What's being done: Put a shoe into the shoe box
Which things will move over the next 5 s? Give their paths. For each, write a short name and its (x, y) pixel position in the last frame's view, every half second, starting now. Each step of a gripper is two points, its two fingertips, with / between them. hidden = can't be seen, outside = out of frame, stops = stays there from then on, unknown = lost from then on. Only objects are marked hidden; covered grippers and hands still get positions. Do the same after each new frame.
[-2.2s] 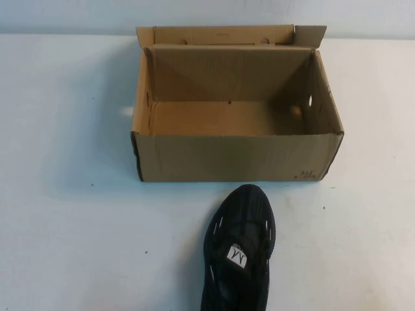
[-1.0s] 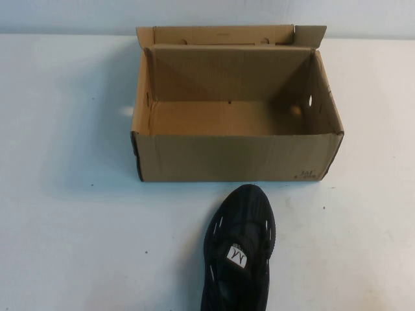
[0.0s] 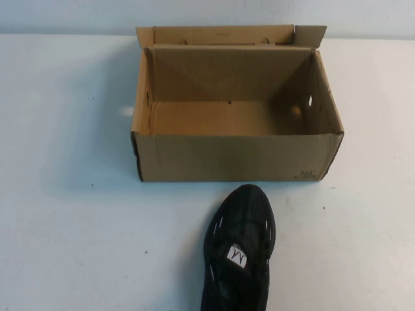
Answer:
black shoe: (238, 254) (238, 254) (238, 254) (238, 254) (238, 254) (238, 254) (238, 254) (225, 255) (174, 240) (179, 167) (179, 151)
robot's left gripper: outside outside outside outside outside outside outside outside outside outside/(36, 263) (69, 165)/(103, 205)
robot's right gripper: outside outside outside outside (376, 207)/(376, 207) (267, 259)/(276, 240) (237, 279)/(254, 244) (247, 252)/(249, 247) (193, 212)/(196, 209) (213, 115)/(217, 113) (206, 127)/(210, 125)

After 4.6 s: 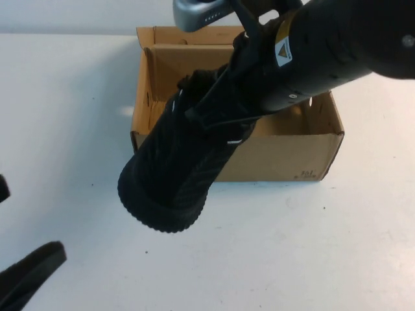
black shoe: (184, 151) (178, 151) (180, 145) (194, 135) (193, 138) (200, 134) (212, 124) (220, 122) (212, 150) (205, 173) (200, 176)
robot's left gripper: (8, 195)/(53, 248) (74, 165)/(107, 204) (85, 118)/(115, 162) (141, 114)/(170, 154) (168, 126)/(195, 149) (180, 138)/(183, 140) (172, 136)/(174, 139) (190, 95)/(192, 98) (185, 129)/(187, 134) (166, 143)/(166, 147) (160, 148)/(161, 151)
robot's right gripper: (220, 109)/(224, 107) (202, 127)/(206, 125) (202, 103)/(206, 101) (218, 100)/(222, 98) (216, 103)/(220, 102) (218, 110)/(222, 108) (200, 61)/(235, 34) (234, 9)/outside (316, 110)/(333, 48) (308, 216)/(320, 160) (256, 190)/(269, 140)

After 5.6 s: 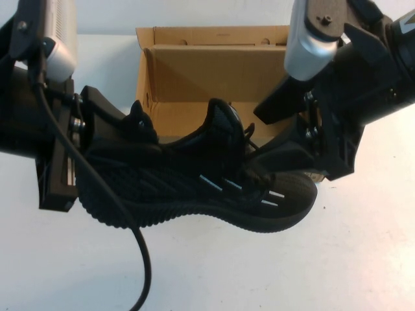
black shoe: (194, 179) (195, 179) (195, 180) (196, 181) (221, 181) (238, 131) (233, 89) (225, 103) (228, 110) (228, 108) (227, 106)
robot's left gripper: (159, 149)/(159, 152) (159, 149)/(159, 152) (159, 148)/(160, 151) (162, 147)/(163, 150) (163, 75)/(189, 113) (134, 54)/(136, 56) (121, 131)/(121, 131) (124, 146)/(124, 146) (125, 151)/(125, 151) (117, 188)/(117, 188) (54, 198)/(54, 198)
robot's right gripper: (253, 164)/(261, 124) (249, 165)/(257, 117) (229, 184)/(236, 142) (232, 164)/(232, 160) (242, 167)/(243, 164) (264, 84)/(265, 82) (239, 72)/(240, 70) (229, 89)/(230, 88) (226, 88)/(233, 78) (227, 47)/(234, 39) outside

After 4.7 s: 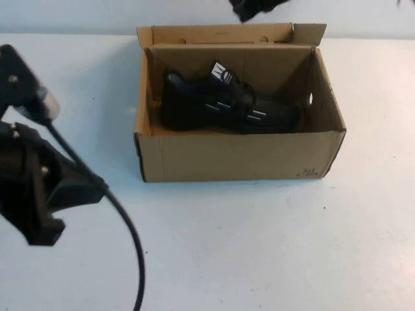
robot's left gripper: (106, 191)/(106, 191) (4, 229)/(4, 230) outside (67, 178)/(67, 178) (72, 175)/(72, 175) (73, 174)/(73, 174) (73, 174)/(73, 174) outside outside outside outside
robot's right gripper: (236, 6)/(237, 5) outside outside outside outside outside outside outside outside stops

